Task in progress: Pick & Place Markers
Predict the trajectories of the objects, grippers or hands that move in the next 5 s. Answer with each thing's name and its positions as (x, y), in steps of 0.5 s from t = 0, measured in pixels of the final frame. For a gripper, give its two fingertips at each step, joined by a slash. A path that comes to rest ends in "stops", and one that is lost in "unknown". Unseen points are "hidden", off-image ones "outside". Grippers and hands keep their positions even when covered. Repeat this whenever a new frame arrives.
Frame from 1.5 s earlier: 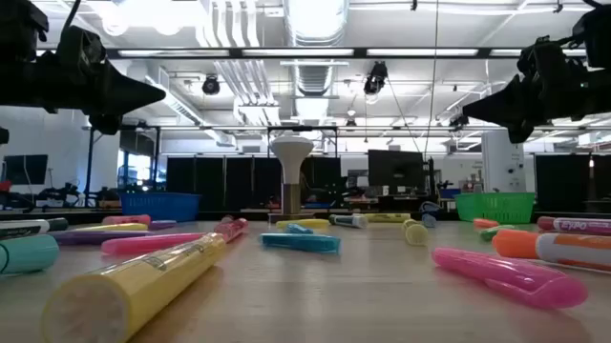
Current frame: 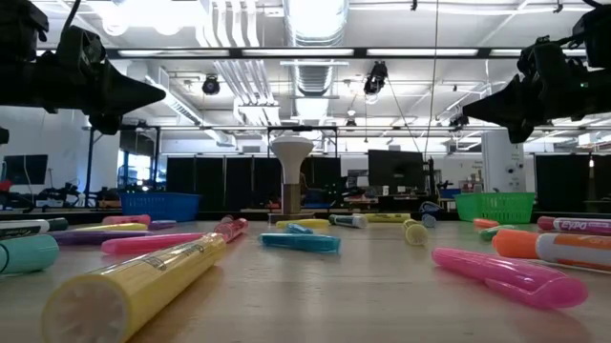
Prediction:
pale yellow highlighter: (414, 232) (414, 232) (414, 232) (414, 232) (414, 232) (414, 232) (414, 232) (414, 232) (412, 232) (432, 232) (426, 156)
robot's right gripper: (464, 111)/(464, 111) (463, 110)/(463, 110) (461, 96)/(461, 96) (438, 126)/(438, 126) (412, 168)/(412, 168) (362, 191)/(371, 194) (382, 193)/(395, 194) (400, 199)/(422, 205) (392, 225)/(417, 231) (396, 229)/(405, 231) (413, 158)/(418, 159)

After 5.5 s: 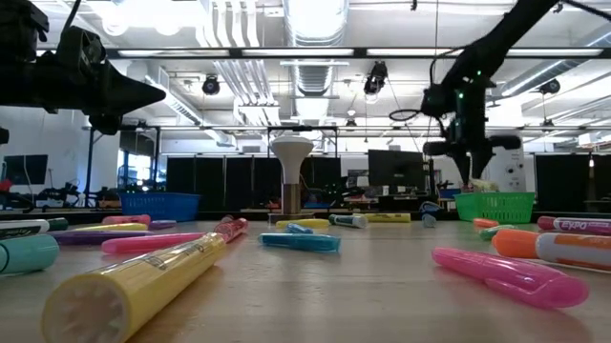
robot's left gripper: (164, 109)/(164, 109) (164, 109)/(164, 109) (164, 109)/(164, 109) (164, 109)/(164, 109) (164, 109)/(164, 109) (165, 83)/(165, 83) (174, 107)/(174, 107) (148, 143)/(148, 143) (100, 149)/(109, 147) (56, 190)/(67, 190) (44, 214)/(56, 214)
robot's right gripper: (463, 186)/(468, 186) (462, 207)/(467, 207) (462, 210)/(467, 210) (456, 200)/(465, 198) (413, 159)/(413, 159) (415, 144)/(415, 144) (412, 136)/(412, 136) stops

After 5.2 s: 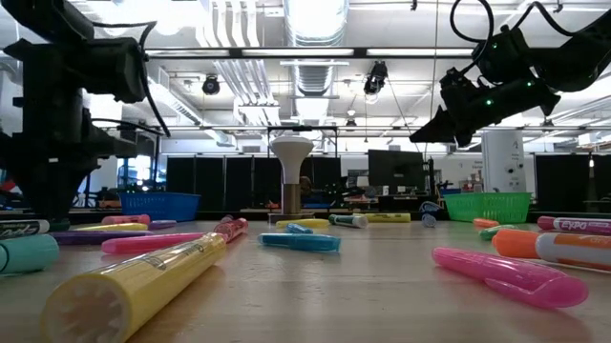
dark green Expo marker: (25, 228) (26, 228) (36, 229) (35, 229) (32, 201) (106, 163) (158, 168) (159, 191) hidden hidden hidden
robot's left gripper: (41, 218)/(53, 218) (42, 231)/(54, 231) (54, 241)/(65, 240) (46, 242)/(65, 241) (64, 201)/(72, 201) (154, 132)/(160, 132) (176, 164)/(180, 164) (162, 192)/(167, 193) (158, 189)/(166, 190) (193, 151)/(196, 151) (188, 152)/(192, 152)

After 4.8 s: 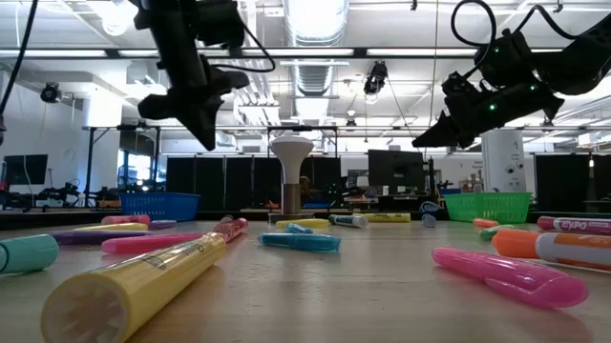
purple highlighter: (159, 225) (159, 225) (159, 225) (159, 225) (158, 224) (168, 206) hidden hidden hidden hidden hidden
robot's left gripper: (208, 147)/(209, 147) (176, 161)/(187, 160) (152, 198)/(164, 198) (155, 218)/(167, 218) (149, 228)/(159, 227) (165, 208)/(170, 208) (154, 147)/(159, 146) outside outside outside outside

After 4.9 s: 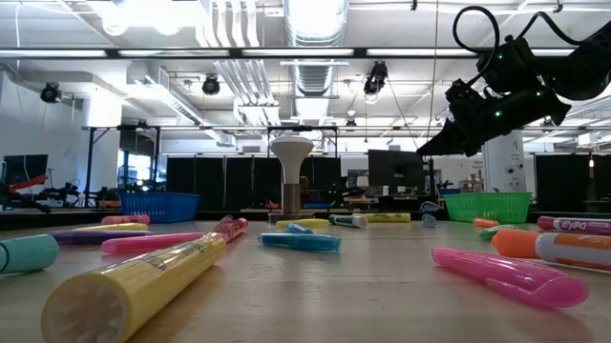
robot's left gripper: outside outside outside outside outside outside outside (103, 177)/(103, 177) (231, 172)/(231, 172) (246, 161)/(246, 161) (252, 150)/(252, 150)
robot's right gripper: (416, 153)/(416, 153) (416, 152)/(416, 152) (416, 151)/(416, 151) (416, 151)/(416, 151) (416, 151)/(416, 151) (416, 152)/(416, 152) (416, 153)/(416, 153) (422, 162)/(422, 162) (422, 164)/(422, 164) (416, 157)/(417, 158) (422, 169)/(435, 175)

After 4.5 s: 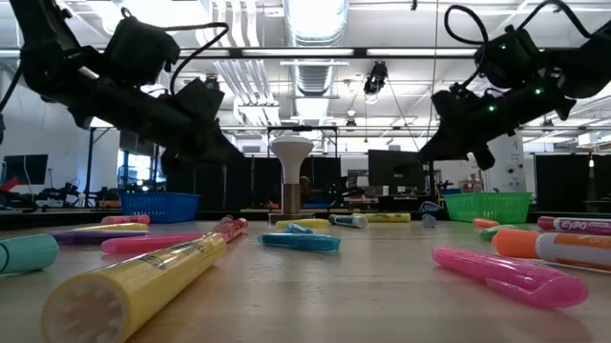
light blue highlighter: (429, 220) (439, 220) (449, 220) (453, 220) (446, 220) (440, 219) (440, 220) (438, 220) (436, 220) (432, 208) (433, 196)
robot's left gripper: (246, 161)/(246, 161) (252, 150)/(252, 150) (250, 156)/(250, 156) (247, 165)/(247, 165) stops
robot's right gripper: (416, 157)/(417, 158) (422, 169)/(435, 175) (409, 208)/(424, 211) (417, 229)/(427, 228) (434, 200)/(440, 199) (438, 205)/(459, 204) (431, 216)/(454, 215) (431, 221)/(453, 219) (426, 224)/(438, 223) (428, 232)/(435, 232) (420, 184)/(427, 184)

